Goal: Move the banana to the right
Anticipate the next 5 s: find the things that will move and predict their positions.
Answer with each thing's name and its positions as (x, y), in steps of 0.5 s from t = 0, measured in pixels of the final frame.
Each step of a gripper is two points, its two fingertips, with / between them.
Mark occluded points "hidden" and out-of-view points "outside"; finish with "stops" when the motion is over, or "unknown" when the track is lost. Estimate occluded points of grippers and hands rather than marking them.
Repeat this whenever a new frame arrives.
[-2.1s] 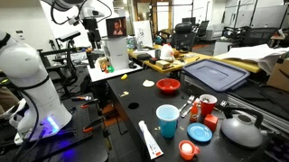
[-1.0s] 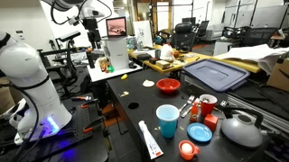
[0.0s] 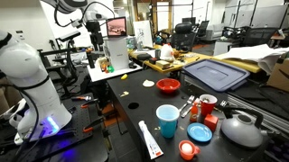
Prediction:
yellow toy banana: (124, 77) (124, 77) (124, 77) (124, 77) (124, 77) (124, 77) (124, 77) (123, 76) (121, 76) (123, 72) (126, 68)
gripper: (102, 51)/(97, 50) (113, 60)/(106, 58) (120, 65)/(113, 63) (125, 71)/(117, 69) (129, 74)/(121, 72) (128, 74)/(120, 72) (127, 76)/(119, 74) (126, 78)/(121, 77) (124, 77)/(121, 77) (126, 74)/(124, 73) (130, 69)/(128, 69)

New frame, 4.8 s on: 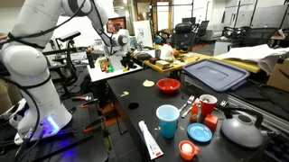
yellow toy banana: (126, 69) (127, 67) (128, 68) (130, 70) (132, 72) (134, 71) (137, 70) (142, 76) (147, 81) (154, 87) (161, 89)
gripper: (129, 71)/(126, 70) (131, 68)/(129, 68) (130, 69)/(129, 68) (130, 73)/(129, 72) (131, 75)/(132, 74) (135, 75)/(136, 74) (135, 73)/(136, 72) (136, 75)/(137, 74) (143, 84)/(146, 82) (150, 93)/(154, 91) (159, 93)/(162, 91)

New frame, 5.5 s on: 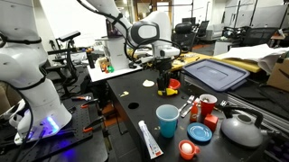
yellow toy banana: (168, 92) (173, 93) (174, 98) (173, 104) (176, 106) (177, 107) stops
gripper: (165, 96)/(167, 94) (171, 97)/(172, 95) (172, 102)/(173, 100) (171, 108)/(172, 106) (175, 110)/(175, 108) (176, 112)/(177, 107) (178, 103)/(177, 97) (175, 97)/(174, 91) (169, 105)/(167, 98) (167, 104)/(164, 97) (170, 102)/(167, 94)

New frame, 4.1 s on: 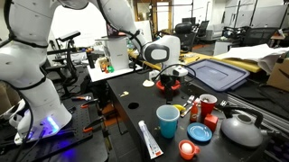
yellow toy banana: (177, 108) (177, 108) (177, 108) (177, 108) (177, 108) (177, 108) (178, 109) (179, 114) (179, 117) stops
gripper: (169, 106)/(166, 99) (167, 103)/(164, 96) (172, 102)/(169, 94) (179, 103)/(176, 93) (181, 105)/(178, 95) (181, 106)/(179, 97) (178, 106)/(176, 98) (177, 112)/(177, 105) (172, 107)/(172, 99) (164, 94)/(163, 86) (152, 84)/(149, 78)

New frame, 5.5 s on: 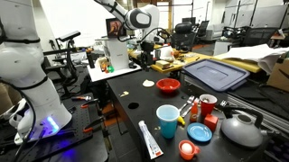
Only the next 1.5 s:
gripper: (147, 72)/(143, 68) (144, 62)/(139, 60) (145, 49)/(139, 48) (142, 35)/(137, 36)

